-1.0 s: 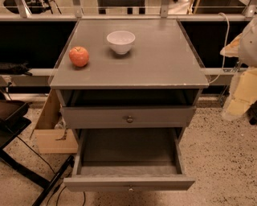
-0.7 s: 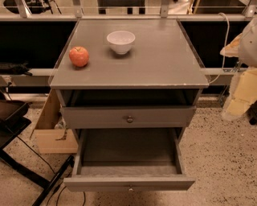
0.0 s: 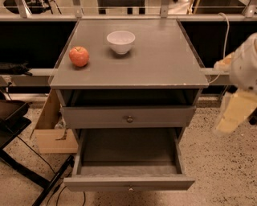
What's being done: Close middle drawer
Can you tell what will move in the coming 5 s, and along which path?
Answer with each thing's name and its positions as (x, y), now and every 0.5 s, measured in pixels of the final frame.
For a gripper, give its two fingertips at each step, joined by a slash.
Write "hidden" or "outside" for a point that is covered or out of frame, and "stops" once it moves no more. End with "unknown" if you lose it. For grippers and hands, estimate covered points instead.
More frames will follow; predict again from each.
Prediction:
robot gripper: (214, 67)/(220, 132) (193, 104)/(194, 165) (178, 138)/(180, 194) (178, 154)/(180, 204) (178, 153)/(180, 204) (175, 174)/(177, 204) (172, 193)/(172, 204) (169, 192)/(167, 201) (163, 192)/(163, 196) (160, 187)/(160, 191) (157, 182)/(157, 186)

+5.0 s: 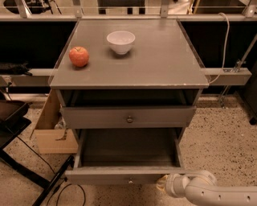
gray wooden drawer: (129, 156) (129, 155) (129, 153) (129, 150) (129, 146) (129, 142) (129, 139) stops
robot gripper: (157, 182)/(157, 186) (157, 181)/(156, 185) (155, 179)/(155, 182) (152, 172)/(152, 175) (150, 164)/(149, 167) (147, 157)/(147, 160) (147, 153)/(146, 156) (146, 152)/(146, 156) (148, 145)/(144, 167) (149, 147)/(145, 171) (150, 151)/(147, 166)

